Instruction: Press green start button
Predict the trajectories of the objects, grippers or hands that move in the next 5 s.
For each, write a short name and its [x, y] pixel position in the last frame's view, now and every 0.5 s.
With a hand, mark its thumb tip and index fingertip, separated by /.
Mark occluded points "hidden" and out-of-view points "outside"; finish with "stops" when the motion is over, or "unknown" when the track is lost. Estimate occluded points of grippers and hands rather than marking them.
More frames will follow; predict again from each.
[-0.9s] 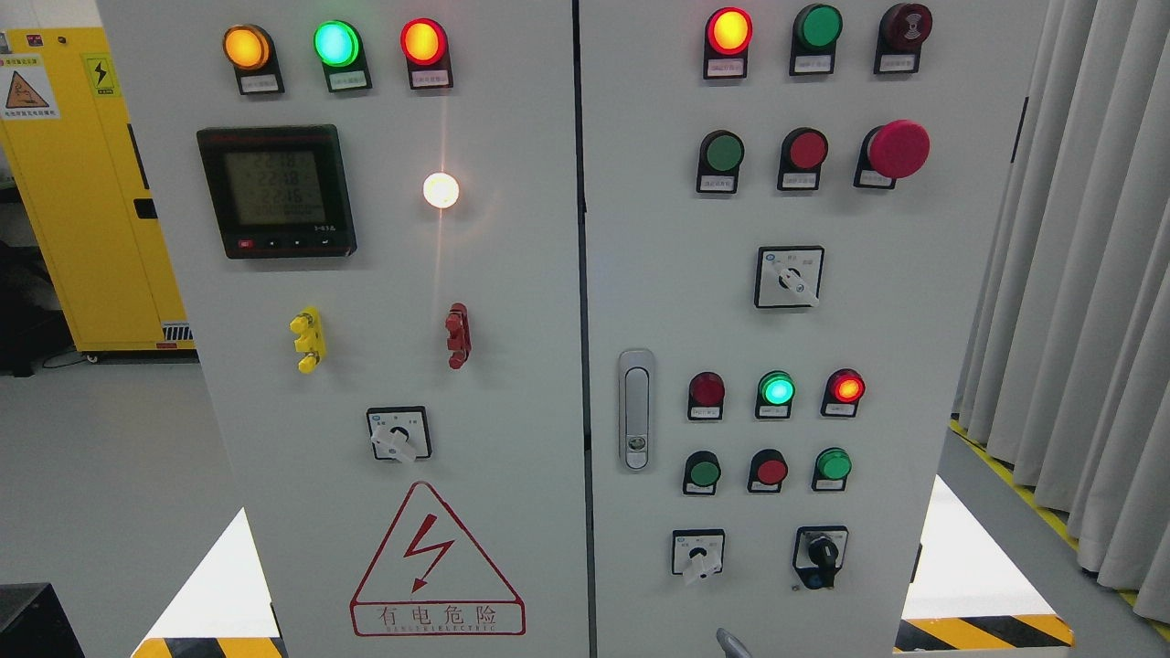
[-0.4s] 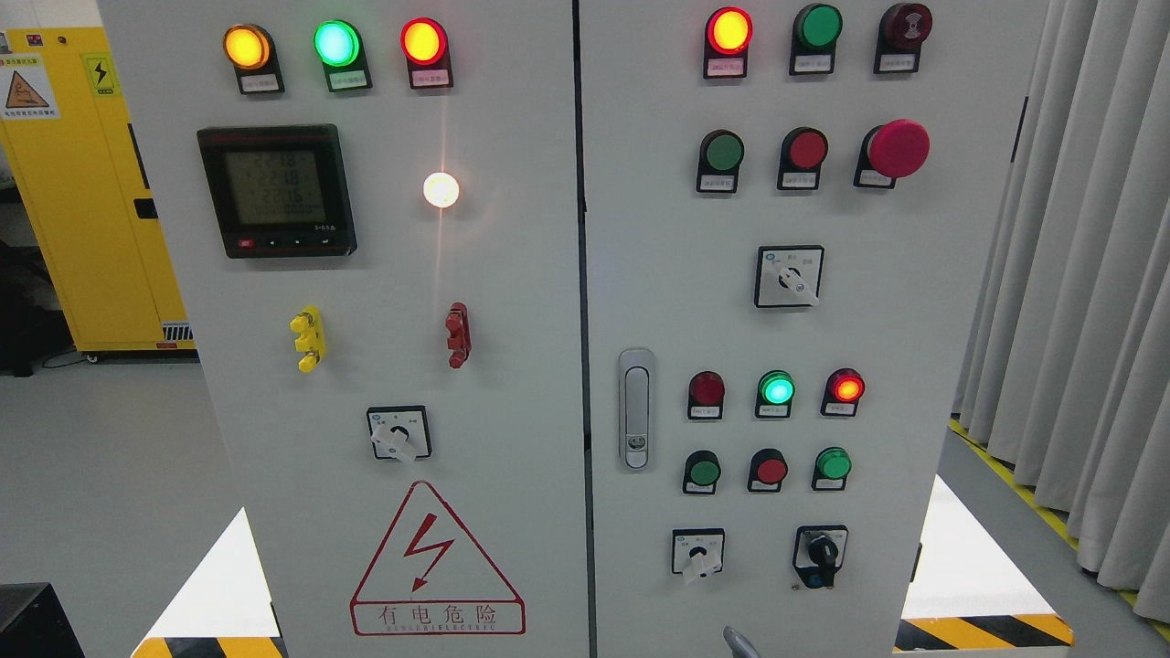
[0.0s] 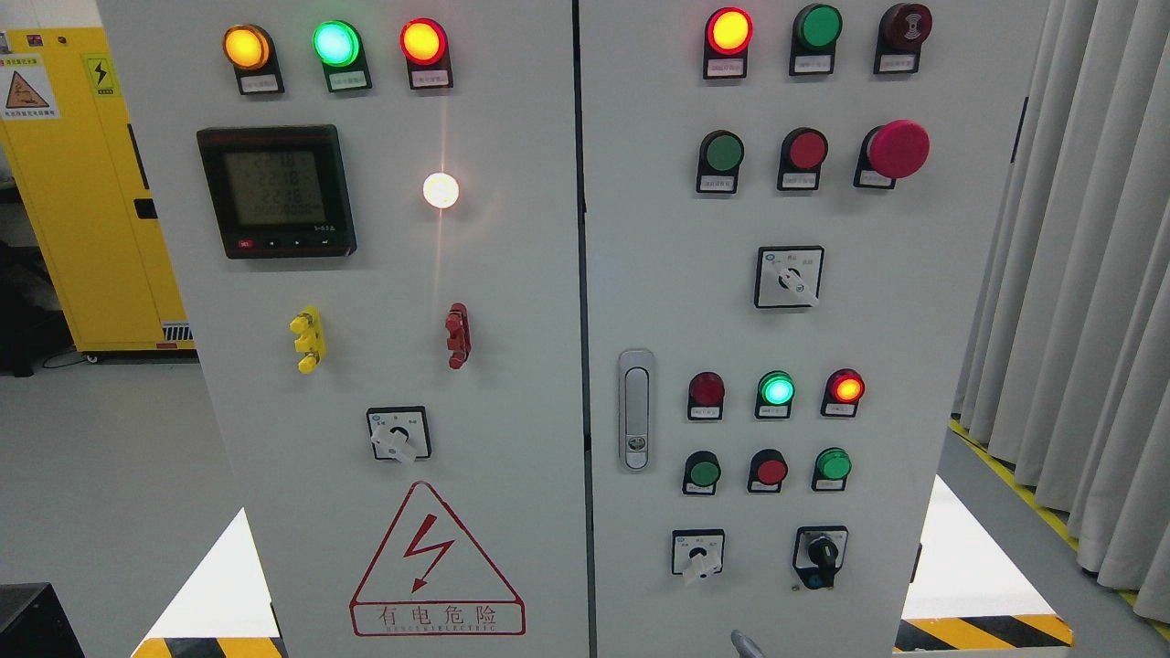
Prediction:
right robot hand: [733, 656]/[737, 636] [731, 656]/[735, 634] [722, 656]/[726, 624] [720, 656]/[727, 589] [729, 656]/[736, 565] [741, 624]/[743, 524] [749, 581]/[739, 490] [743, 572]/[728, 485] [728, 571]/[712, 486] stops

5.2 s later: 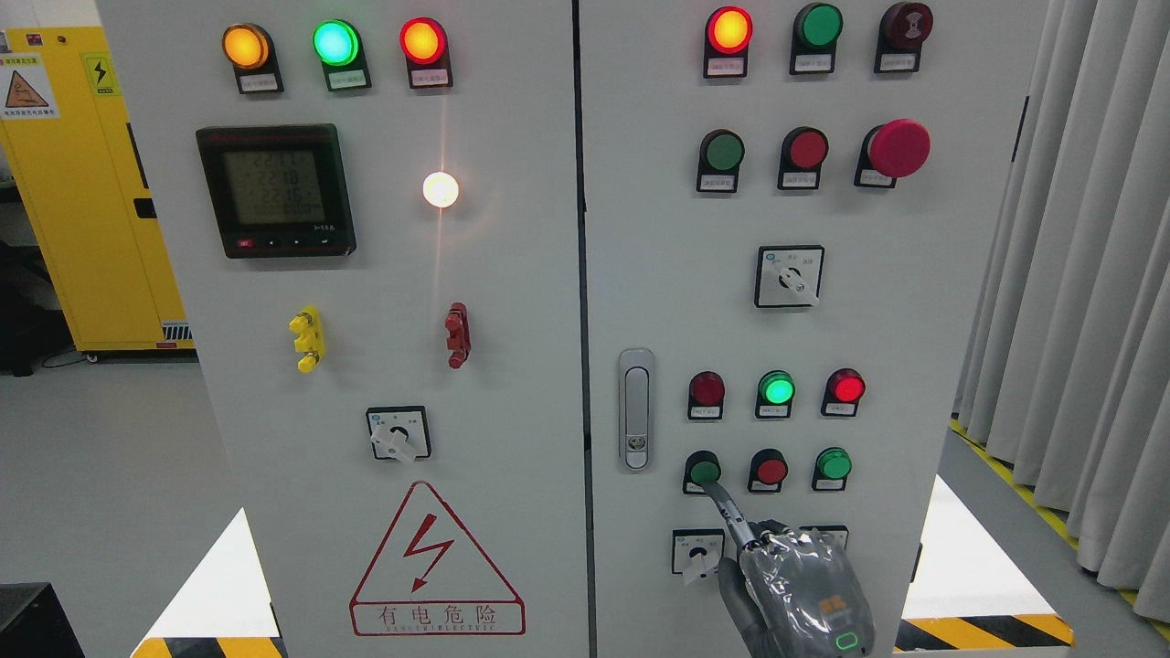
right robot hand: [726, 565]/[707, 484] [727, 560]/[711, 482] [724, 557]/[709, 480] [721, 556]/[706, 479] [716, 557]/[701, 480] [716, 555]/[700, 479] [719, 552]/[702, 476] [724, 553]/[709, 476] [728, 558]/[716, 479] [733, 568]/[724, 483] [724, 593]/[726, 500]

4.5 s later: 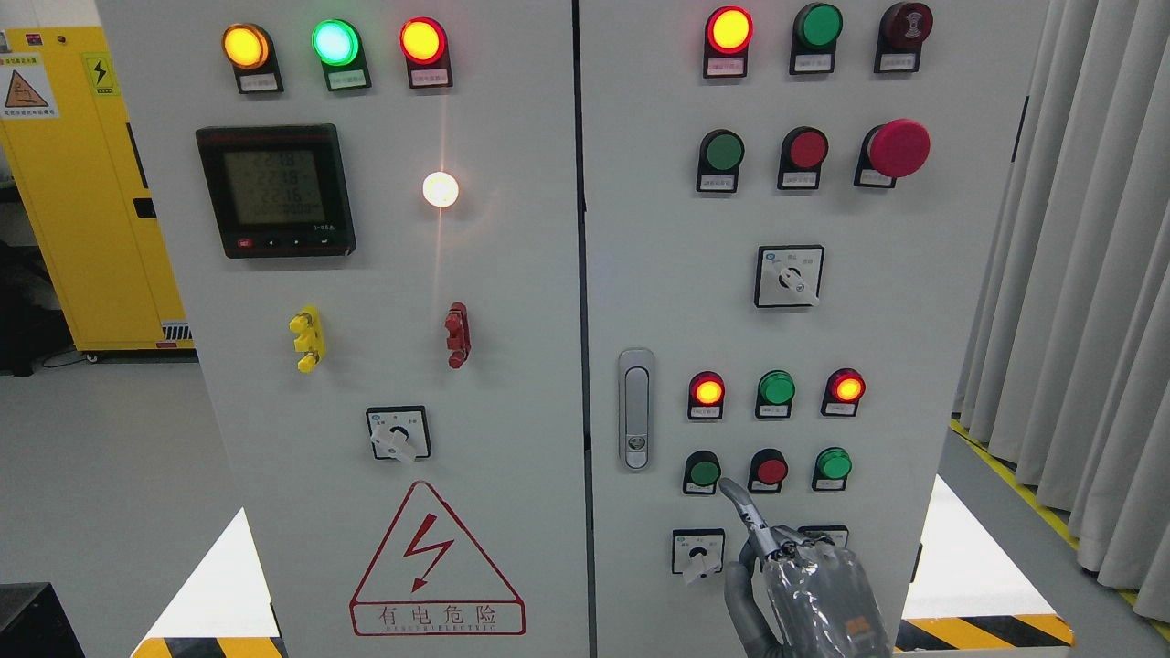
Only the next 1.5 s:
right robot hand: [733, 568]/[724, 483] [724, 593]/[726, 500] [715, 618]/[728, 516] [707, 638]/[729, 530]

